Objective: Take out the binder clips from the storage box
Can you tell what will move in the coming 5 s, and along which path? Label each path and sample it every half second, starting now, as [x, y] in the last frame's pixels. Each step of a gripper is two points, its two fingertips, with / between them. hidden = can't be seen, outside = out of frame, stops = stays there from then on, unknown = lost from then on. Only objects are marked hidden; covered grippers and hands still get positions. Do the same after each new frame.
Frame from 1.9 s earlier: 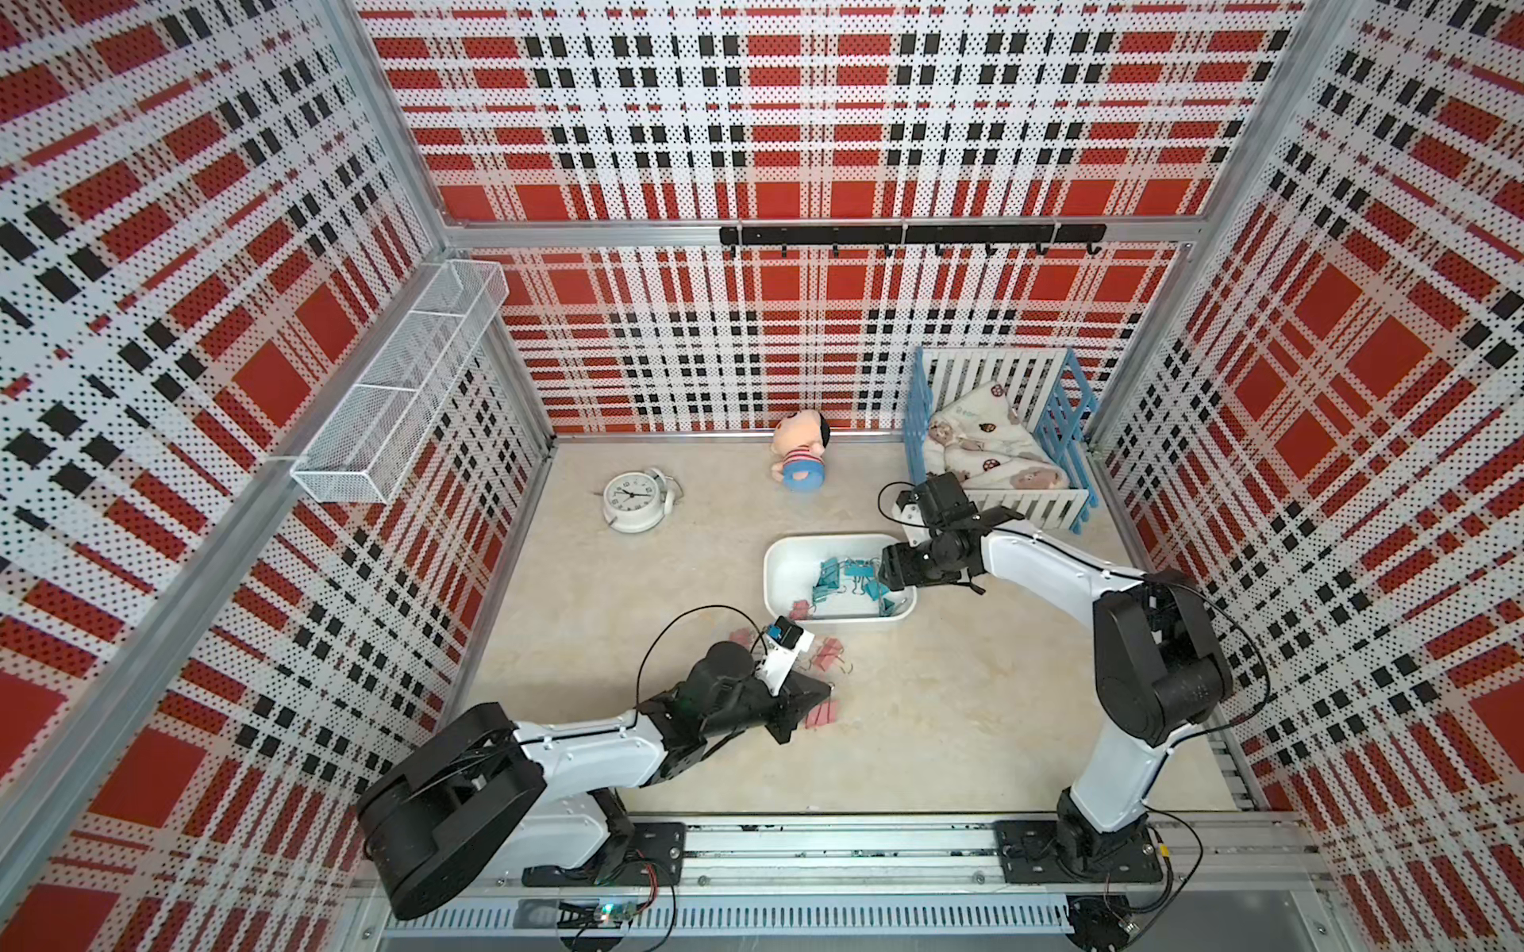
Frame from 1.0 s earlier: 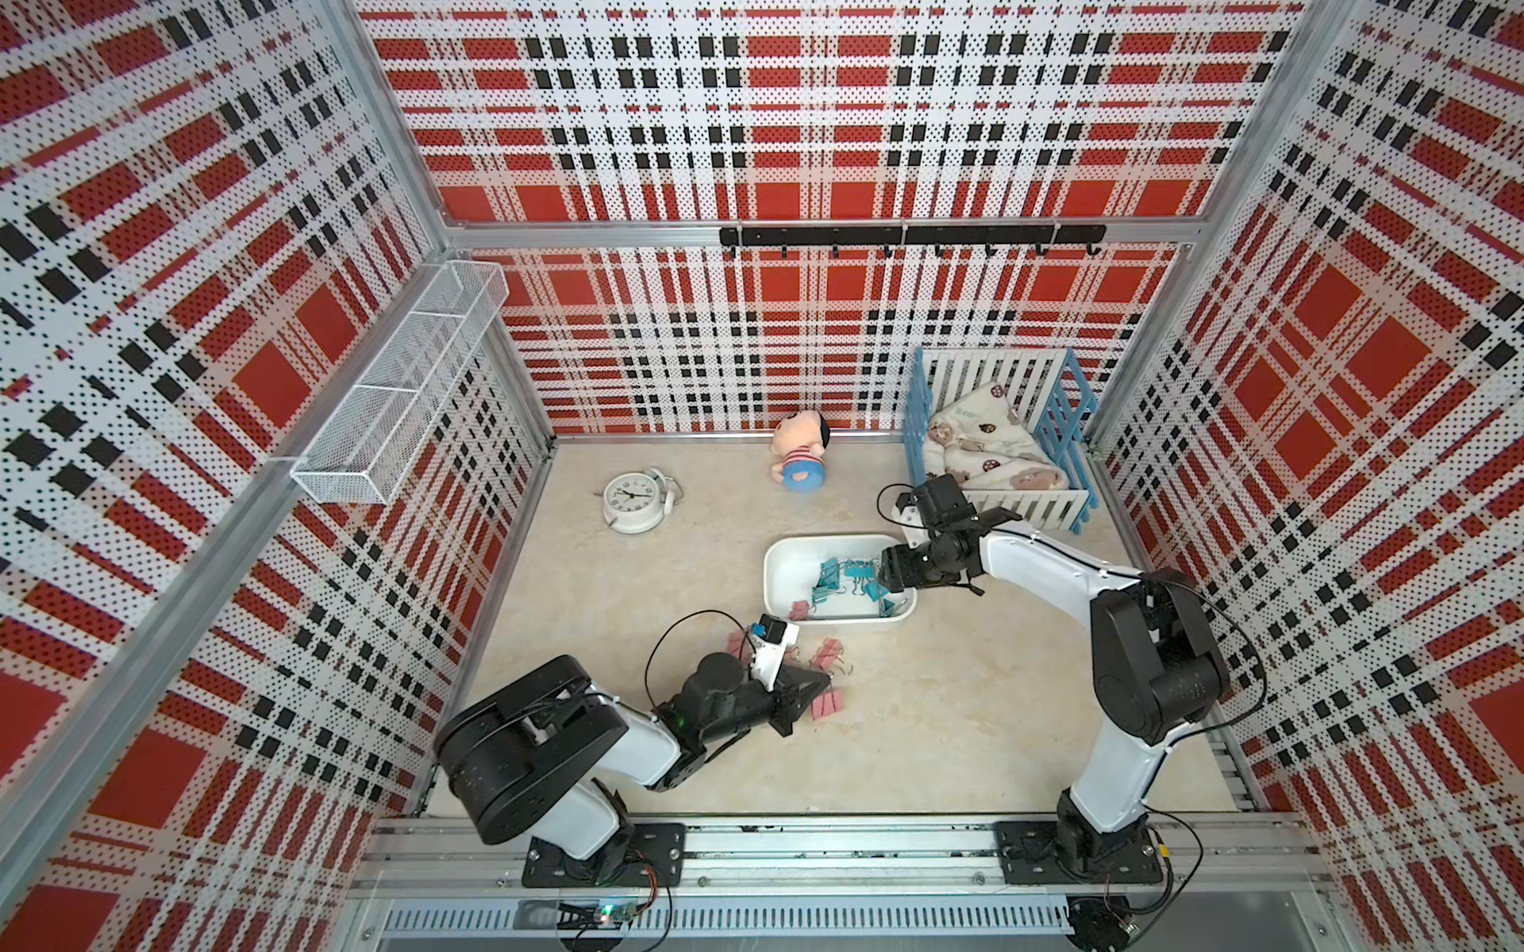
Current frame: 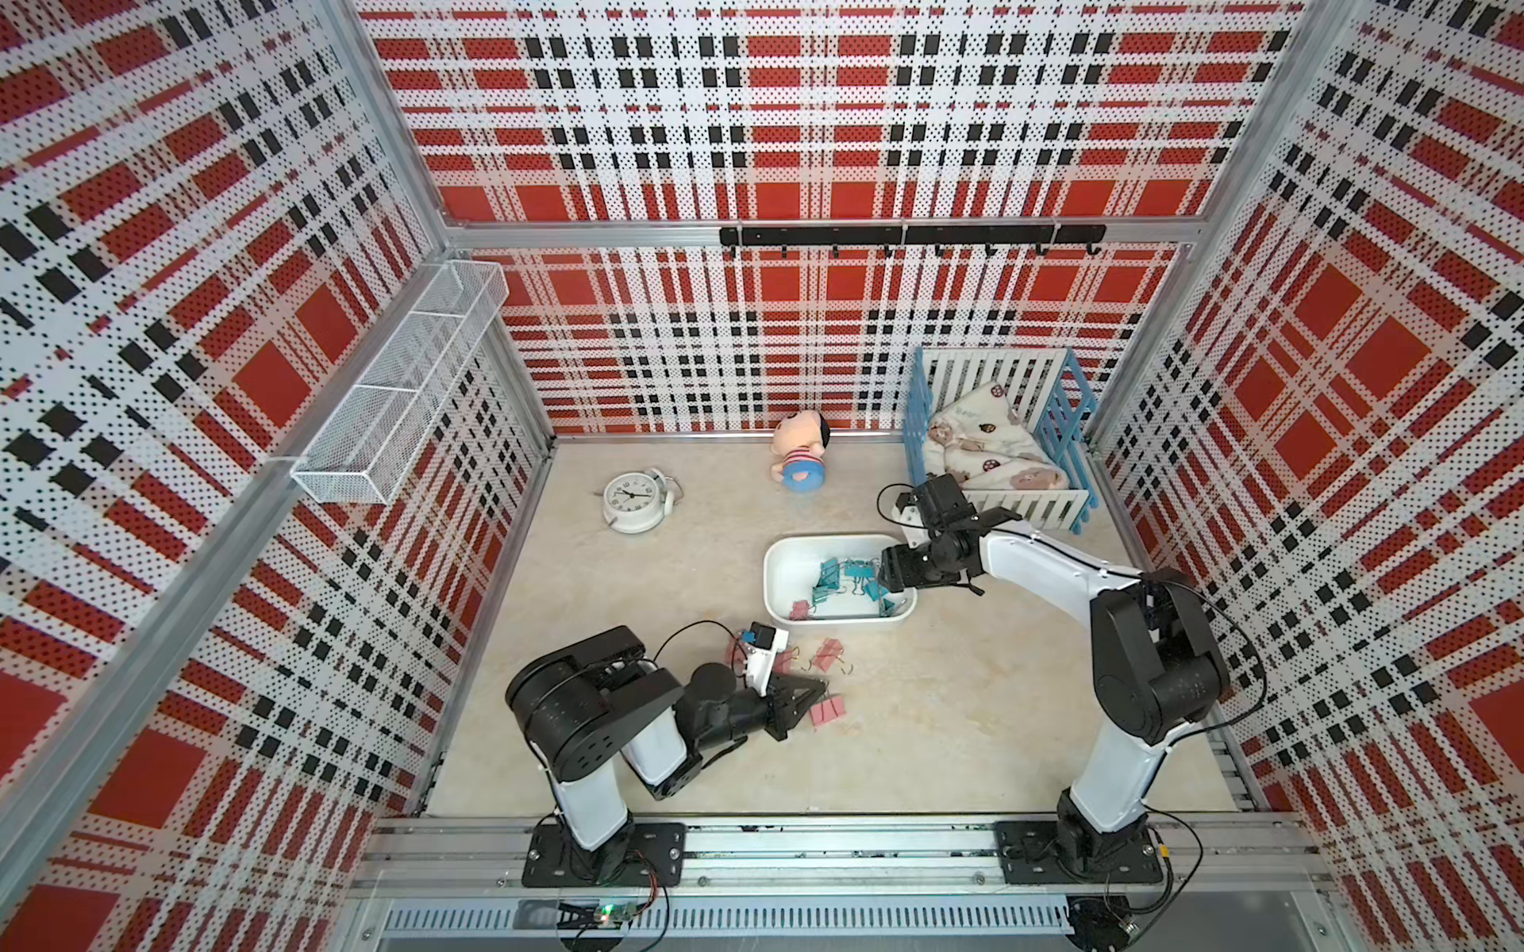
teal binder clip: [829, 571] [829, 571] [829, 571] [829, 571] [829, 571] hidden hidden hidden hidden hidden [767, 588]
robot's left gripper: [819, 686]/[823, 689] [813, 687]/[821, 692] [803, 677]/[812, 683] [798, 620]/[815, 630] [819, 567]/[836, 574] [833, 546]/[851, 554] [840, 548]/[858, 556] [838, 559]/[852, 565] [835, 547]/[838, 548] [804, 553]/[807, 554] [778, 542]/[781, 543]

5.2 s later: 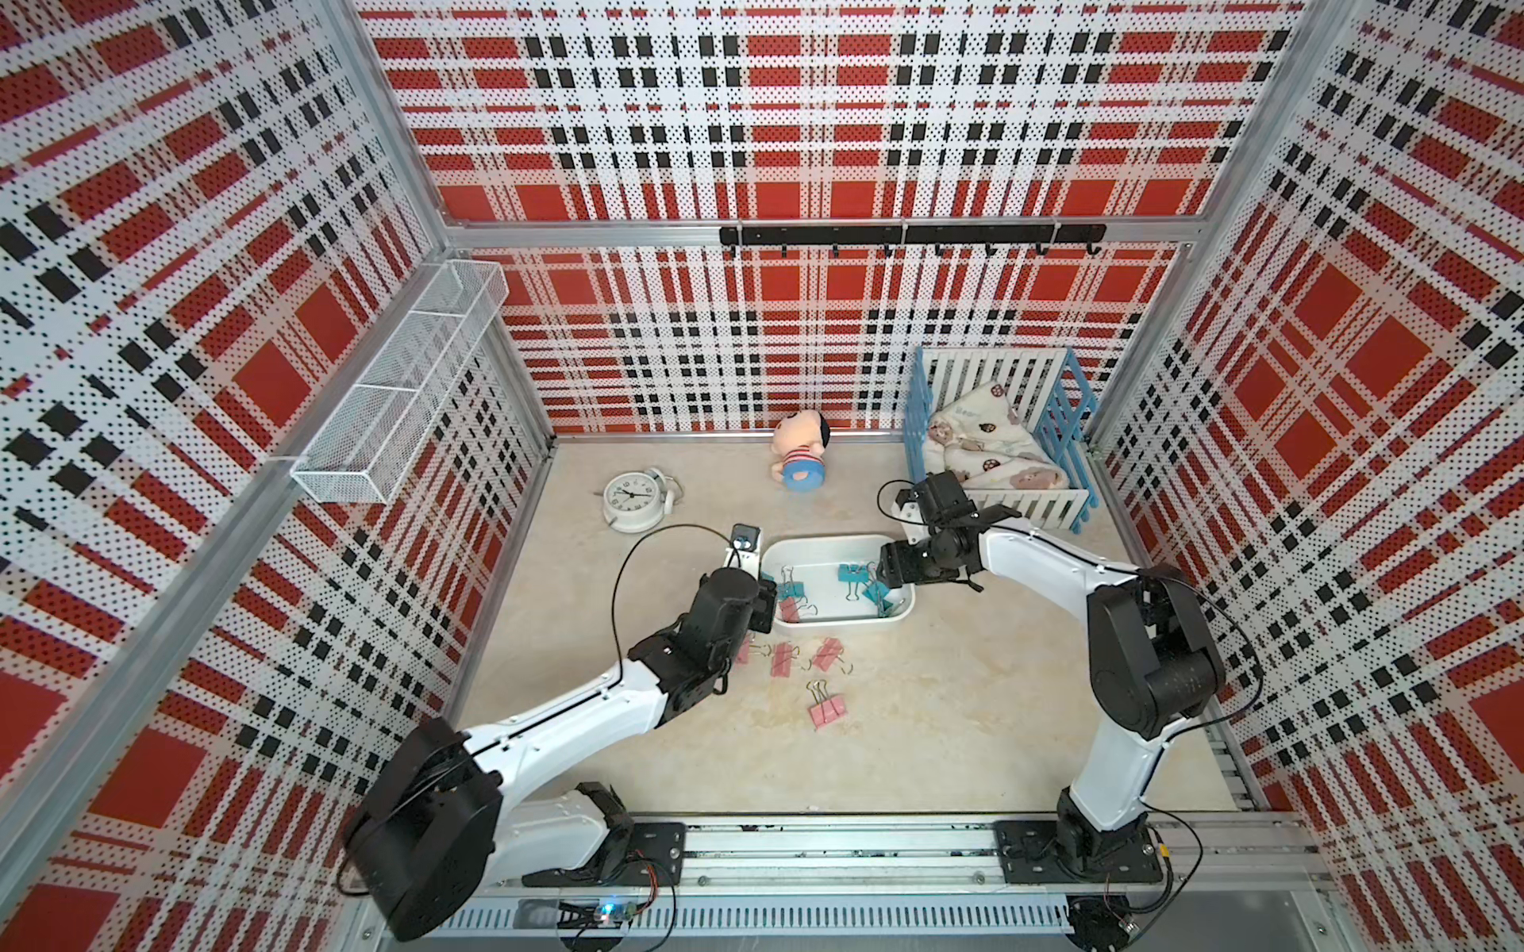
teal binder clip: [767, 588] [757, 643] [748, 674] hidden hidden hidden hidden hidden hidden [741, 697] [741, 697]
robot's left gripper: [755, 568]/[758, 568] [746, 630]/[749, 631] [731, 662]/[734, 662] [722, 673]/[726, 672] [730, 674]/[739, 674] [729, 677]/[743, 677] [723, 671]/[750, 671] [734, 647]/[769, 648] [756, 565]/[789, 572] [821, 539]/[845, 556] [844, 544]/[864, 562]

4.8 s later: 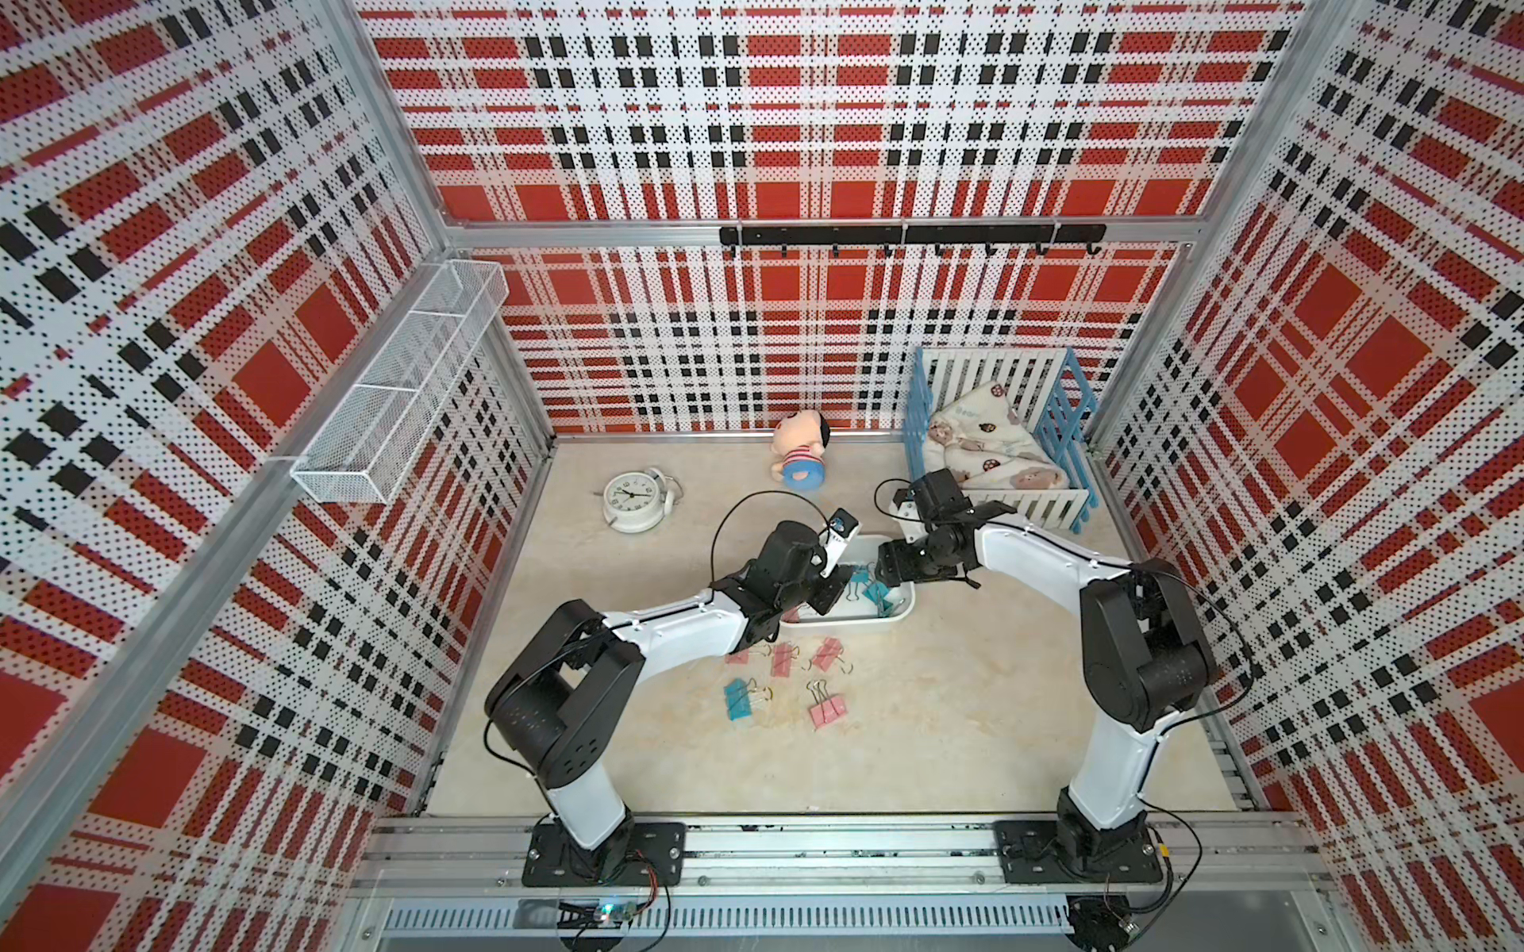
robot's left gripper: [832, 552]/[853, 571] [843, 556]/[862, 575] [840, 558]/[858, 576] [841, 557]/[856, 574] [844, 563]/[852, 572] [842, 562]/[853, 573] [843, 557]/[856, 571] [855, 565]/[860, 572] [852, 559]/[854, 561] [830, 548]/[832, 550] [801, 598]/[804, 600]

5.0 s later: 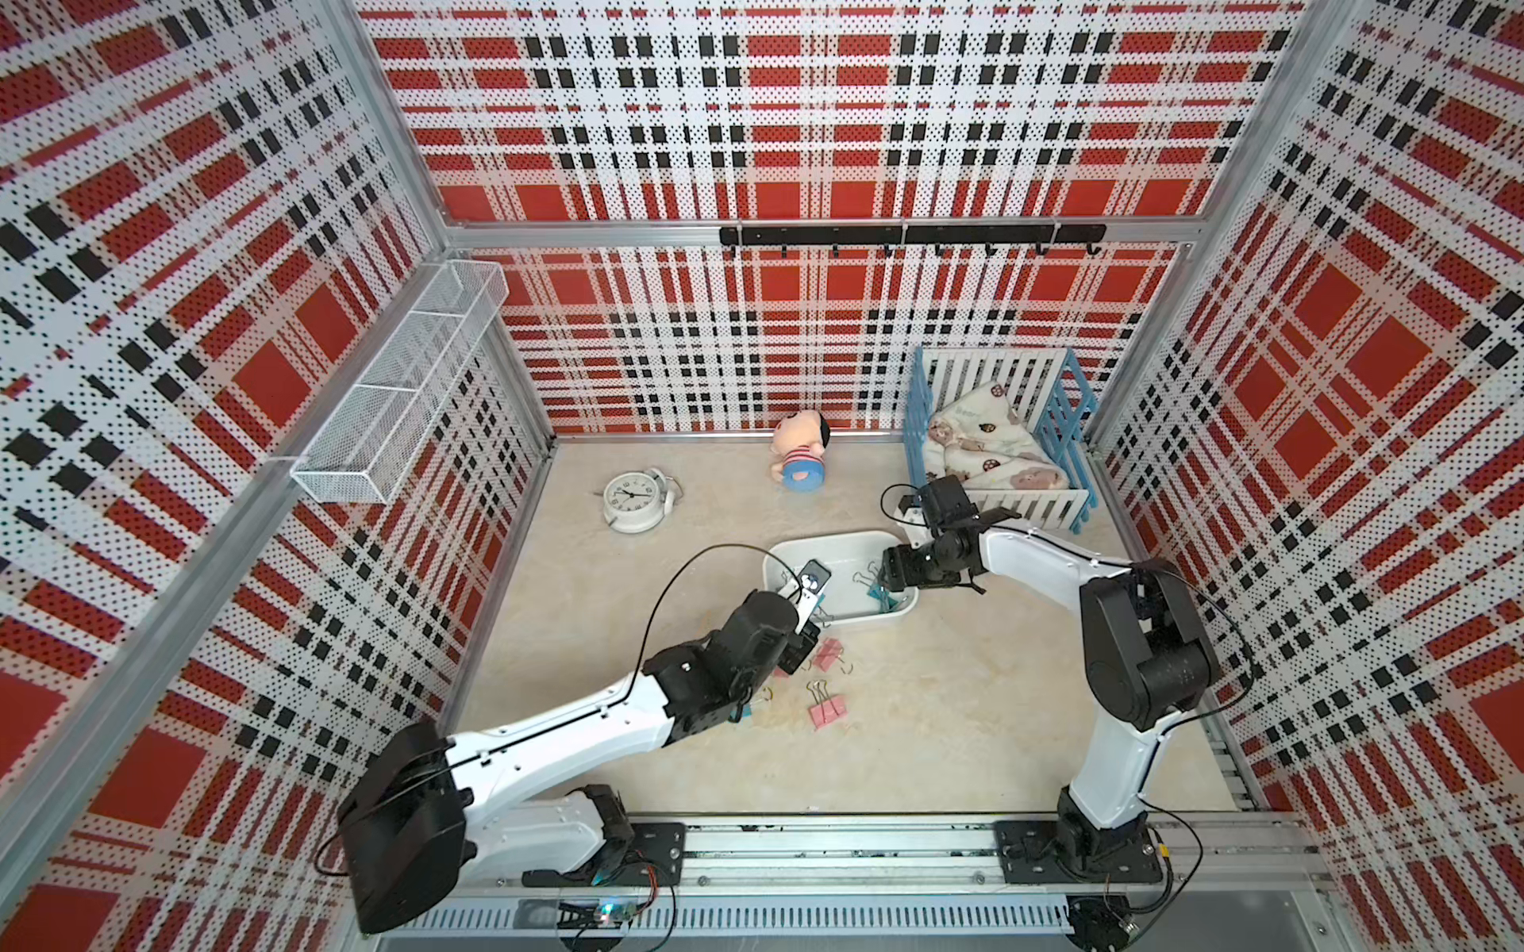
teal binder clip: hidden [810, 654] hidden hidden hidden hidden hidden hidden hidden hidden [774, 714]
robot's left gripper: [801, 598]/[804, 600] [794, 652]/[797, 654] [787, 690]/[790, 692] [780, 698]/[784, 699] [786, 697]/[789, 699] [785, 700]/[788, 702] [784, 700]/[786, 702] [781, 704]/[788, 709] [782, 704]/[799, 716] [832, 666]/[853, 681] [830, 568]/[849, 578]

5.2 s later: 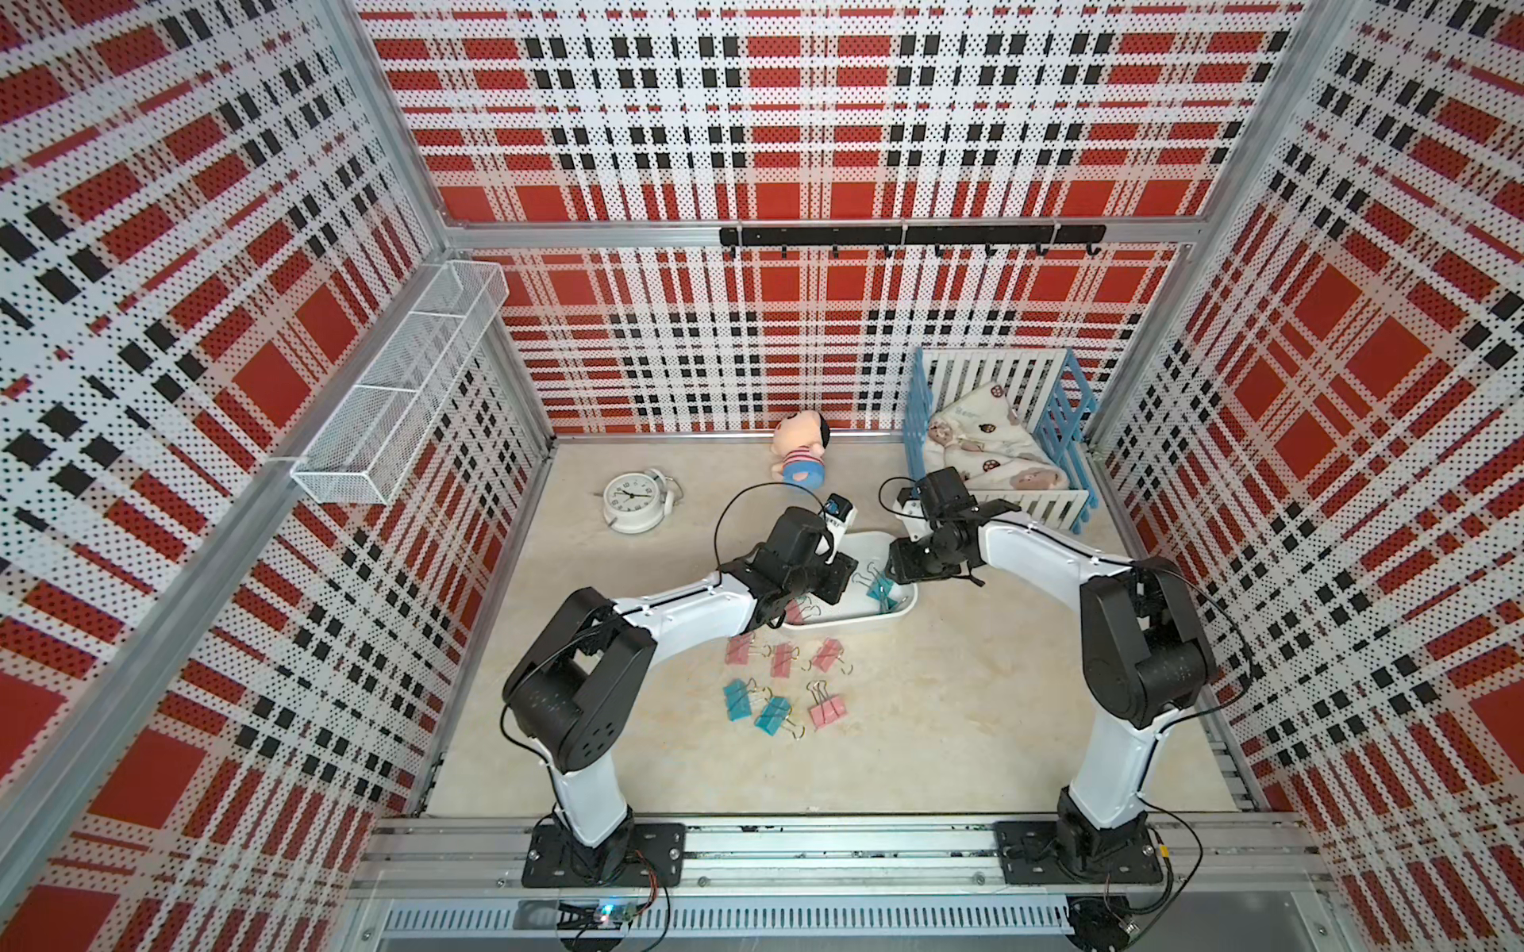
teal binder clip: [879, 585] [876, 583] [876, 583] [876, 589] [868, 573] [865, 582] [875, 629] [882, 670] stops
robot's left gripper: [840, 556]/[858, 566] [856, 555]/[874, 565] [859, 563]/[873, 571] [870, 565]/[871, 566] [861, 556]/[863, 557] [850, 546]/[852, 547] [868, 610]/[870, 611] [878, 648]/[880, 650] [880, 647]/[882, 648] [876, 639]/[880, 642] [860, 626]/[872, 633]

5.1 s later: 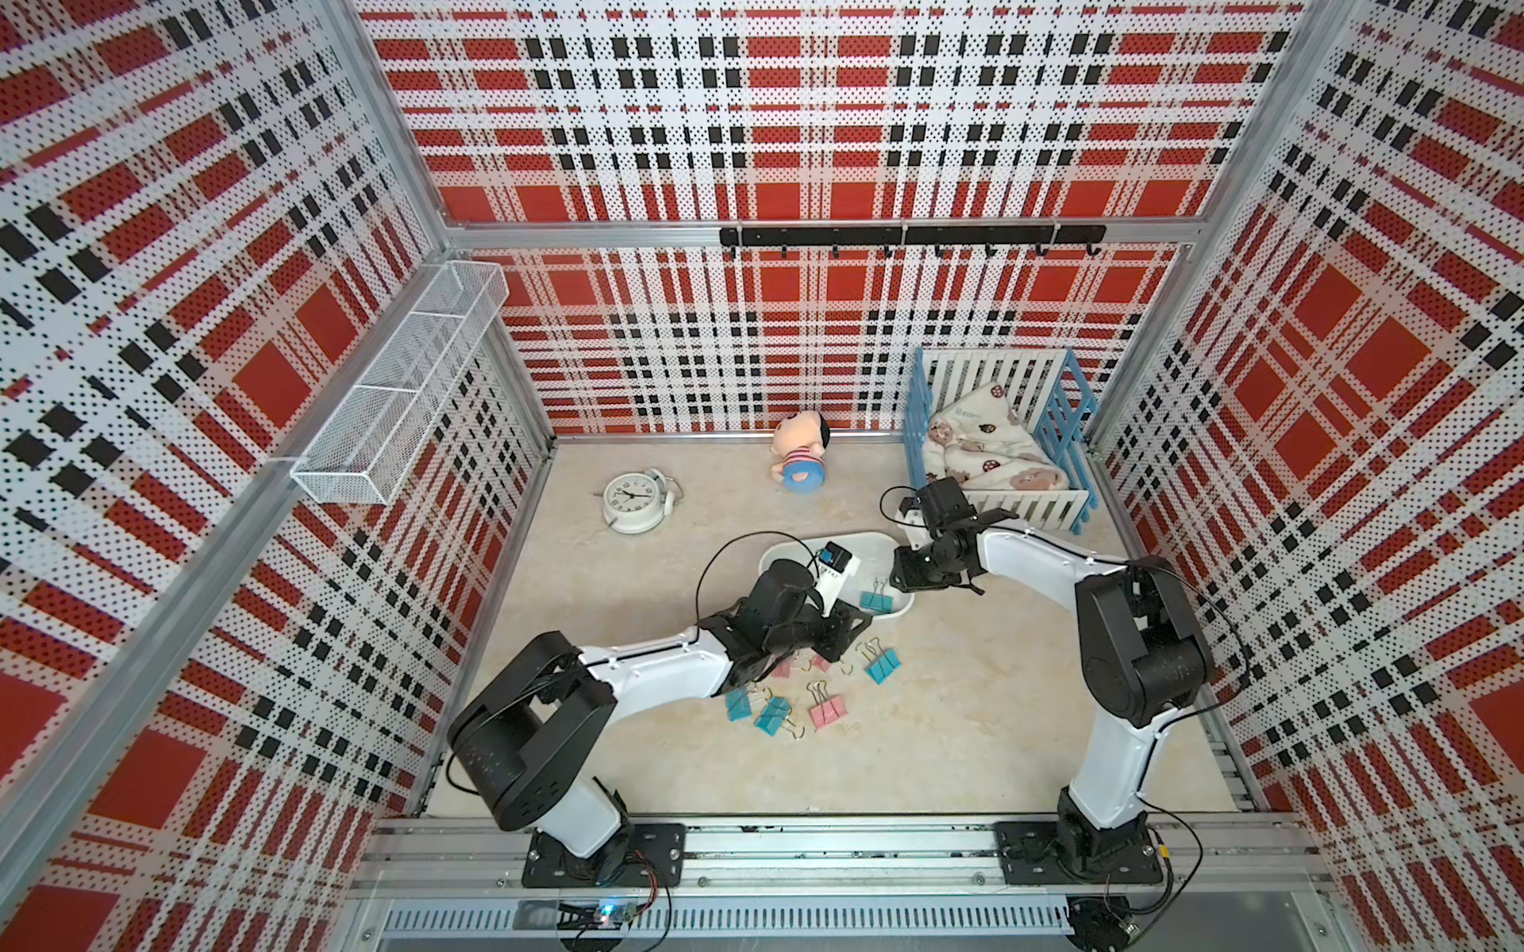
teal binder clip: [876, 602] [876, 602] [876, 602] [876, 602] [874, 597] [874, 585] [877, 597] [893, 690] [903, 725] [903, 719] [903, 711]
robot's left gripper: [857, 612]/[870, 620] [854, 557]/[868, 566] [861, 567]/[874, 578] [869, 575]/[880, 585] [879, 582]/[880, 582] [867, 575]/[868, 576] [879, 583]/[880, 584] [901, 682]/[902, 683] [908, 710]/[909, 711] [908, 700]/[909, 701] [905, 693]/[908, 697]

